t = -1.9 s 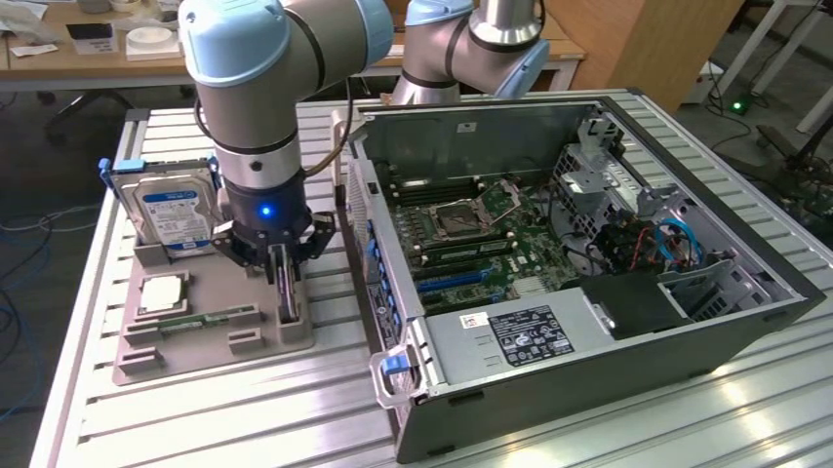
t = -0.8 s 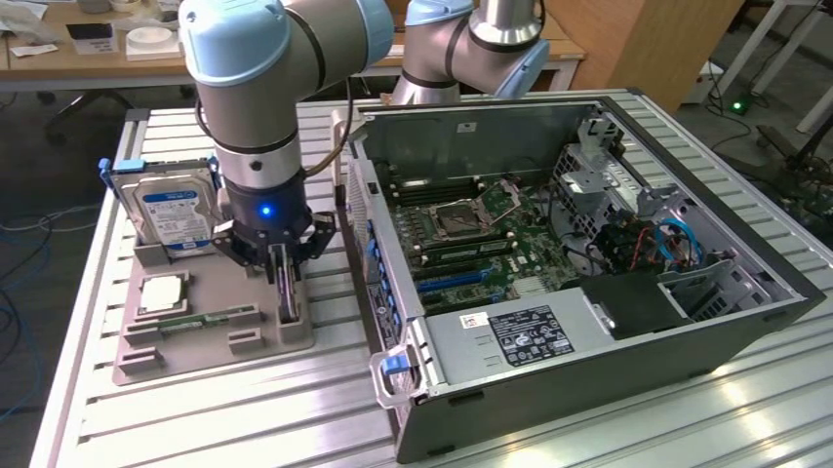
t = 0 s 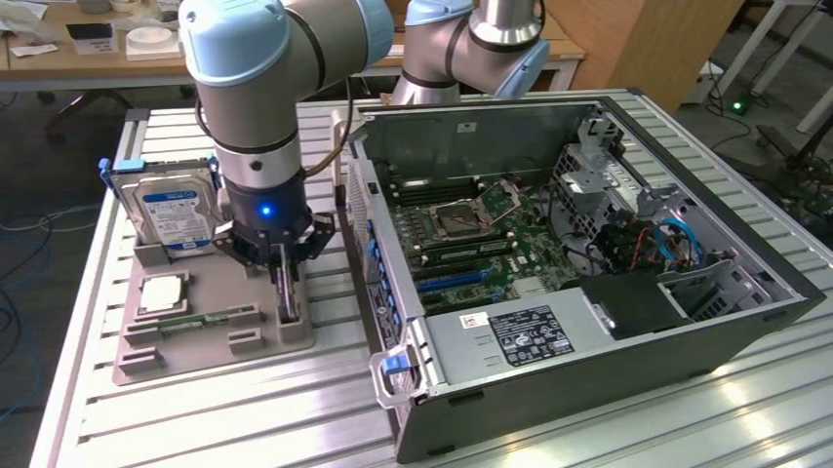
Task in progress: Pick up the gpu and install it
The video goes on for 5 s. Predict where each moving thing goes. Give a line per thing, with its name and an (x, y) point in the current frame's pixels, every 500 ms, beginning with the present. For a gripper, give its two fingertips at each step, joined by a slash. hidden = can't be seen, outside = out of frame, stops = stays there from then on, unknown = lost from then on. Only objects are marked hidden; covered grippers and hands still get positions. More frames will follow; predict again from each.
graphics card: (285, 272) (284, 272) (284, 272) (284, 272) (284, 271) (285, 271) (285, 270) (284, 267) (283, 263) (282, 257) (281, 253)
gripper: (296, 277)/(274, 279) (293, 277)/(277, 279) (293, 277)/(277, 279) (294, 277)/(278, 279) (295, 277)/(278, 279) (294, 277)/(279, 279) (294, 277)/(279, 279) (294, 276)/(279, 277) (293, 270)/(277, 271) (292, 264)/(276, 266) (292, 260)/(276, 261)

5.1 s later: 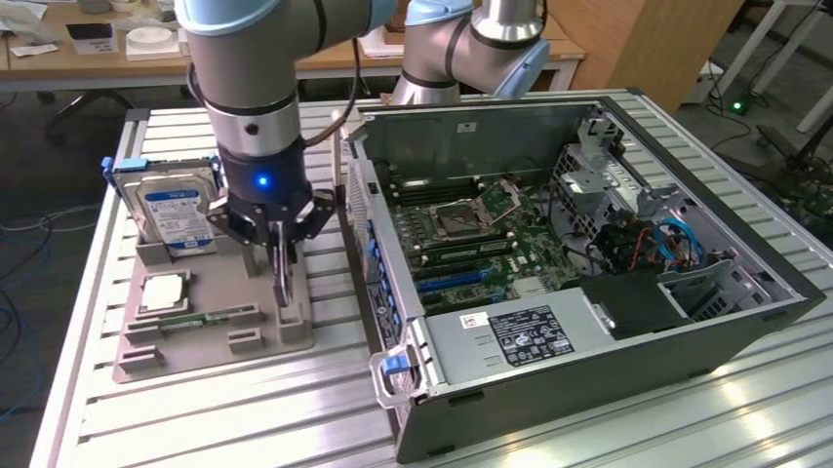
graphics card: (281, 252) (280, 248) (280, 247) (280, 247) (280, 247) (280, 245) (279, 242) (278, 237) (277, 231) (277, 225) (276, 219)
gripper: (291, 259)/(275, 261) (291, 255)/(274, 256) (291, 253)/(274, 255) (291, 253)/(274, 255) (291, 253)/(274, 255) (290, 252)/(274, 253) (290, 249)/(273, 251) (289, 245)/(272, 247) (288, 239)/(271, 241) (287, 233)/(270, 235) (287, 228)/(269, 229)

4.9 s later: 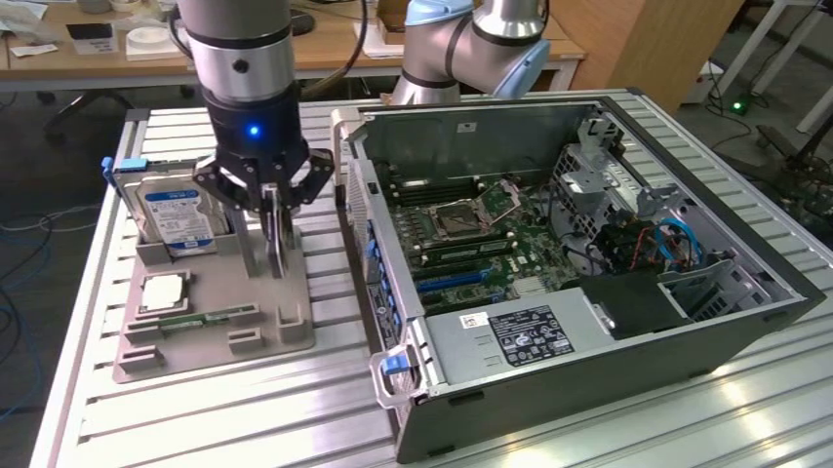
graphics card: (276, 220) (275, 215) (274, 210) (273, 204) (272, 199) (271, 193) (270, 187) (269, 177) (267, 168) (265, 159) (263, 147)
gripper: (287, 229)/(269, 230) (286, 223)/(268, 225) (285, 219)/(267, 220) (284, 213)/(266, 215) (283, 208)/(265, 209) (283, 203)/(264, 204) (282, 197)/(263, 198) (281, 188)/(261, 189) (279, 179)/(260, 180) (278, 170)/(258, 171) (276, 161)/(256, 163)

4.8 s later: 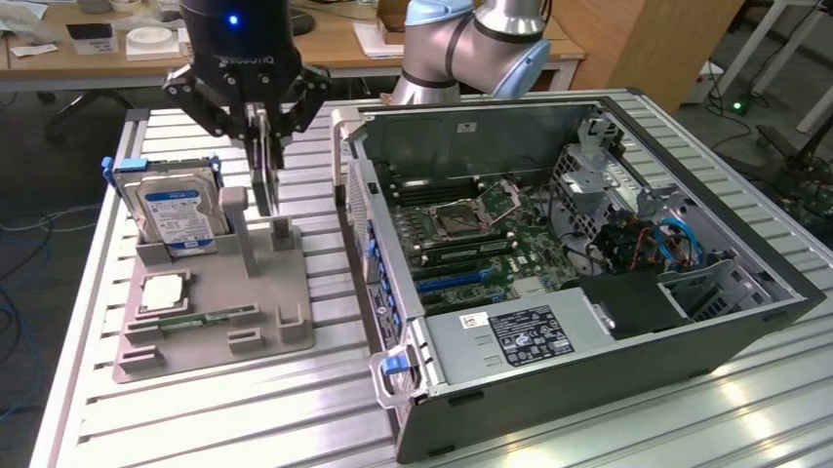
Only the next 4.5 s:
graphics card: (264, 152) (262, 139) (262, 133) (262, 133) (264, 133) (272, 131) (282, 130) (295, 129) (308, 127) (320, 126)
gripper: (277, 165)/(257, 166) (275, 155)/(255, 156) (274, 146)/(253, 147) (274, 146)/(254, 147) (275, 146)/(254, 147) (282, 145)/(262, 147) (294, 145)/(273, 145) (304, 144)/(284, 145) (314, 143)/(294, 144) (326, 142)/(306, 143)

